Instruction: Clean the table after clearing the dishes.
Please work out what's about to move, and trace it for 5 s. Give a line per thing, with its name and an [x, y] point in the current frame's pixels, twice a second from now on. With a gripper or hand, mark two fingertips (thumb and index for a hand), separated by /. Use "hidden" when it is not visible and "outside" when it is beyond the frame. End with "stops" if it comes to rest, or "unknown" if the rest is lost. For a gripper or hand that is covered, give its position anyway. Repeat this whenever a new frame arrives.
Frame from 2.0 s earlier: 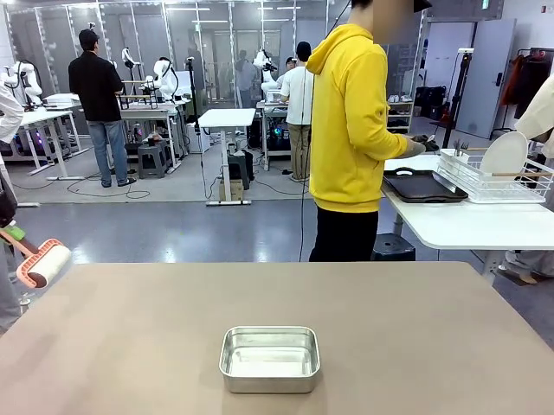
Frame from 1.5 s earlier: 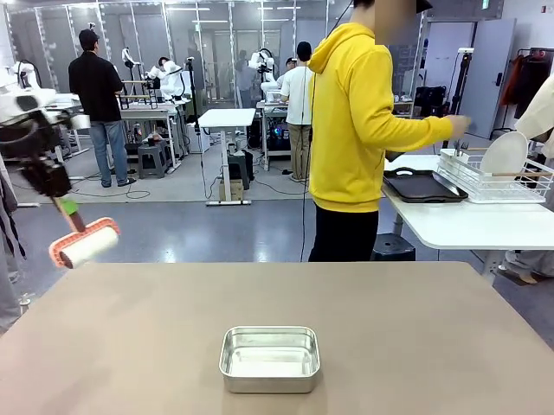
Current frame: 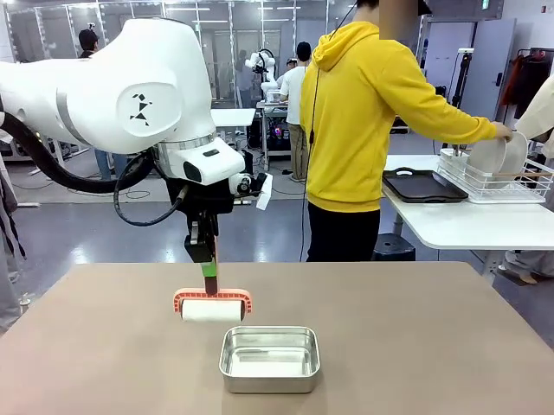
pink lint roller: [212, 292] [230, 298] [246, 305] [257, 316] [268, 327] [268, 330] stops
human hand on the left: [505, 138]/[512, 138] [450, 158]/[451, 164] [402, 177]/[398, 187] [383, 191]/[378, 200] [364, 205]/[357, 213] [348, 203]/[343, 211] [333, 201]/[329, 208] [238, 223]/[234, 231] [219, 229]/[215, 237] [227, 238]/[224, 246] [236, 244]/[233, 252]
human hand on the right: outside outside [390, 158]/[397, 162] outside outside outside [352, 198]/[353, 207] [331, 210]/[334, 218] [313, 221]/[316, 229] [318, 239]/[319, 248] [324, 244]/[326, 253]
robot's left gripper: [210, 273]/[213, 266] [221, 278]/[223, 270] [250, 290]/[251, 283] [265, 303]/[266, 296] [271, 309]/[272, 303] [271, 318]/[272, 312] [269, 316]/[270, 311] [270, 315]/[270, 310] [269, 317]/[270, 307] [270, 316]/[272, 297] [268, 295]/[270, 273]

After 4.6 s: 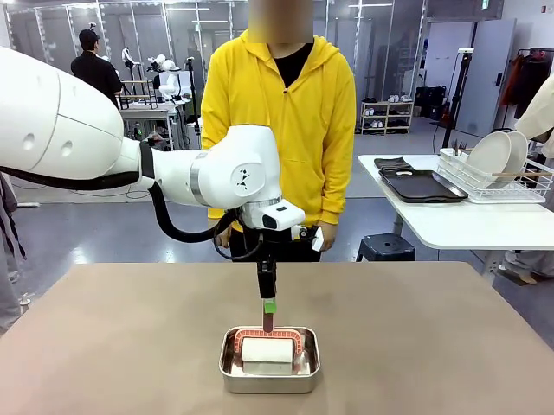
human hand on the left: [229, 239]/[226, 248] [238, 246]/[235, 253] [216, 246]/[214, 255] [211, 250]/[208, 258] [212, 251]/[209, 259] [215, 251]/[212, 259] stops
human hand on the right: [320, 243]/[321, 252] [325, 245]/[327, 253] [307, 248]/[309, 256] stops
robot's left gripper: [271, 313]/[273, 293] [266, 293]/[268, 271] [264, 294]/[266, 271] [264, 294]/[267, 272] [264, 294]/[267, 272] [256, 275]/[254, 258] [159, 218]/[162, 225] [21, 241]/[42, 261] outside outside outside

